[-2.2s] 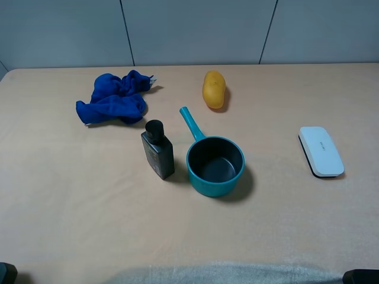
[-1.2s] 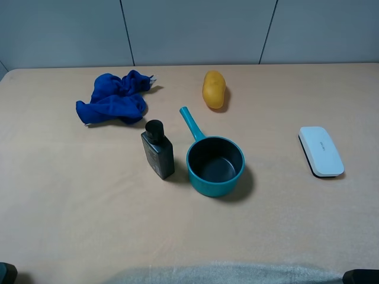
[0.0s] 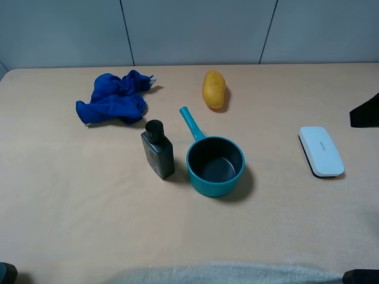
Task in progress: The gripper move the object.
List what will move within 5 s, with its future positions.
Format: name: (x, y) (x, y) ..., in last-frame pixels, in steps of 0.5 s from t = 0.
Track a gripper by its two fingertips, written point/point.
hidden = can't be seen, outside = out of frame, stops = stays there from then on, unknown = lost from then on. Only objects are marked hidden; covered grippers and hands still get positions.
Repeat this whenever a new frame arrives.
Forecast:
black robot gripper: (351, 126)/(378, 125) (327, 128)/(365, 124) (289, 125)/(327, 119) (244, 137)/(272, 130) (228, 147)/(248, 141) (221, 155)/(238, 148) (217, 164)/(234, 156) (218, 165)/(235, 156) (225, 158)/(235, 153) (229, 155)/(235, 151) (230, 154)/(236, 151)

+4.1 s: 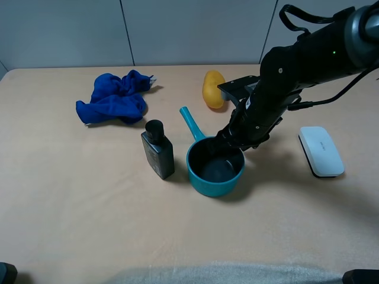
teal saucepan: (214, 162) (214, 160) (215, 159) (216, 157) (220, 151) (225, 133) (239, 93) (250, 70) (254, 70) (256, 77) (257, 85)
black robot gripper: (228, 156)/(235, 152) (229, 155)/(235, 151) (230, 154)/(236, 150) (232, 152)/(237, 149) (236, 148)/(241, 144) (241, 131)/(247, 128) (256, 93)/(262, 90) (265, 72)/(271, 69) (269, 71)/(274, 69) (269, 79)/(274, 76) (269, 87)/(275, 84)

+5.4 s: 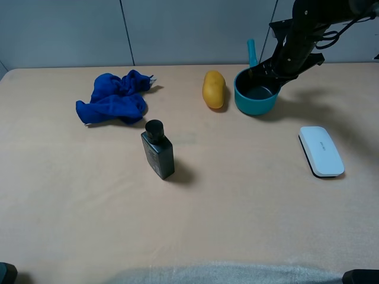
black robot gripper: (269, 88)/(275, 85) (257, 87)/(293, 83) (262, 82)/(298, 77) (264, 71)/(304, 69) (265, 61)/(310, 60) (279, 52)/(329, 54) (298, 34)/(356, 37) (335, 43)/(370, 46) (370, 59)/(378, 60) outside outside

